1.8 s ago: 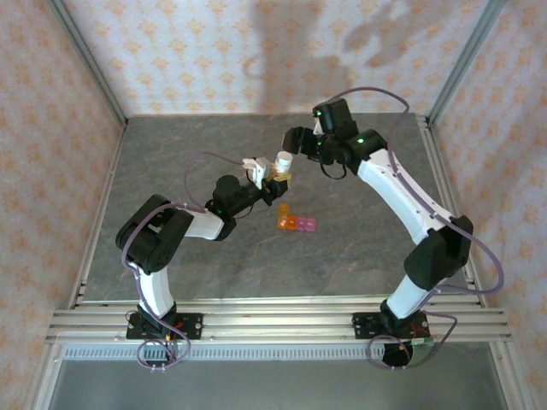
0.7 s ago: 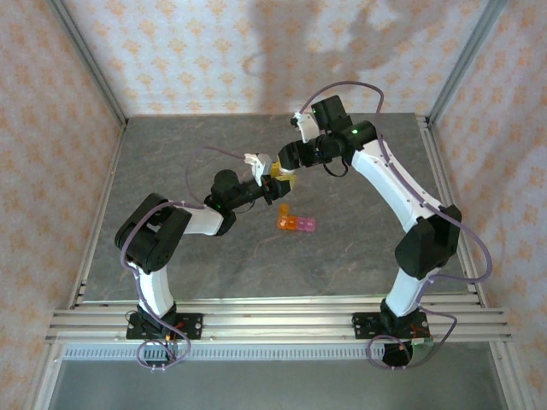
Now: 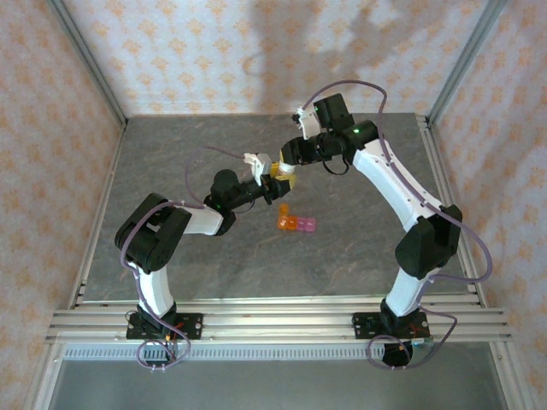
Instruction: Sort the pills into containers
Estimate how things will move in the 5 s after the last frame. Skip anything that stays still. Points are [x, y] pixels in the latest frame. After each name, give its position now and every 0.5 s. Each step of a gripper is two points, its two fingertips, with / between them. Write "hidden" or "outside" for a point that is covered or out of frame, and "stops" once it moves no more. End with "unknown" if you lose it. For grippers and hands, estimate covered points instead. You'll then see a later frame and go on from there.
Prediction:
white pill bottle: [285, 169] [285, 175] [285, 173] [286, 169] [286, 168] [286, 169] [286, 169] [285, 170] [290, 170] [314, 167] [338, 176]
robot's left gripper: [289, 168]/[295, 175] [286, 172]/[294, 179] [284, 169]/[293, 177] [285, 166]/[292, 174] [288, 168]/[294, 175] [289, 168]/[295, 175] [289, 168]/[295, 175] [289, 170]/[295, 177] [283, 165]/[296, 180] [265, 169]/[285, 186] [251, 161]/[275, 175]
robot's right gripper: [283, 157]/[293, 155] [285, 162]/[294, 163] [283, 155]/[299, 161] [288, 136]/[311, 137] [283, 153]/[302, 152] [283, 155]/[298, 155] [282, 157]/[295, 156] [283, 157]/[293, 158] [286, 155]/[295, 156] [315, 151]/[324, 153] [343, 160]/[351, 163]

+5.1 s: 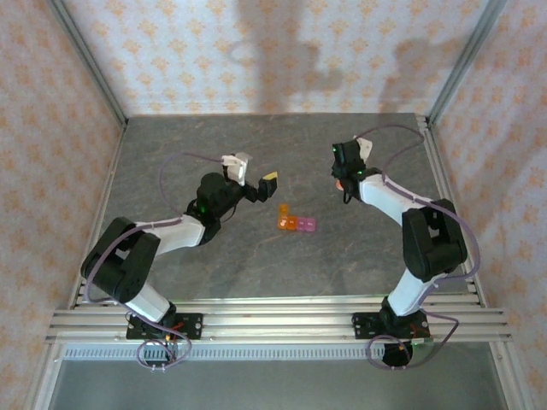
robot's left gripper: [250, 160]/[275, 173] [240, 161]/[268, 170] [242, 159]/[270, 167] [258, 165]/[264, 167] [270, 182]/[270, 182] [278, 187]/[278, 187] [282, 195]/[282, 195] [283, 201]/[283, 201] [282, 210]/[282, 210] [284, 215]/[284, 215] [284, 221]/[284, 221]
robot's right gripper: [345, 164]/[353, 167] [342, 172]/[359, 180] [331, 161]/[351, 170] [306, 195]/[326, 199] [304, 217]/[325, 218] [304, 223]/[324, 224] stops

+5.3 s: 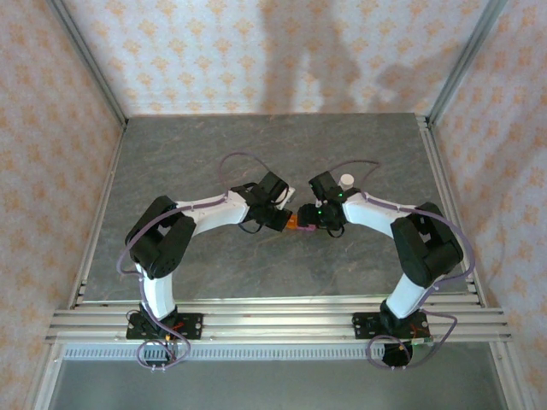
orange and pink pill organizer: [296, 222] [296, 221] [297, 219] [297, 218] [297, 213] [296, 211] [295, 210] stops
robot's left gripper: [284, 222]/[284, 222] [284, 223]/[284, 223] [285, 222]/[285, 222] [286, 218]/[286, 218] [285, 215]/[285, 215] [284, 213]/[284, 213] [283, 212]/[283, 212] [282, 209]/[282, 209] [254, 160]/[281, 168] [186, 167]/[221, 170] [153, 192]/[186, 188]
robot's right gripper: [303, 222]/[323, 224] [303, 222]/[323, 224] [303, 221]/[323, 223] [303, 218]/[323, 220] [302, 211]/[322, 214] [302, 210]/[322, 213] [301, 210]/[321, 212] [302, 207]/[321, 210] [313, 164]/[337, 171] [388, 152]/[416, 171] [398, 168]/[424, 187]

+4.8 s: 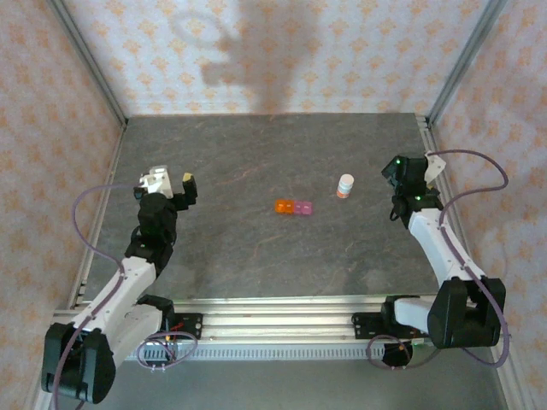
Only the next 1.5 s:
robot's left gripper: [151, 180]/[185, 175] [161, 198]/[191, 195] [171, 191]/[201, 191] [166, 188]/[196, 187]
robot's right gripper: [399, 166]/[425, 187] [391, 187]/[418, 202] [382, 191]/[410, 203] [377, 186]/[405, 196]

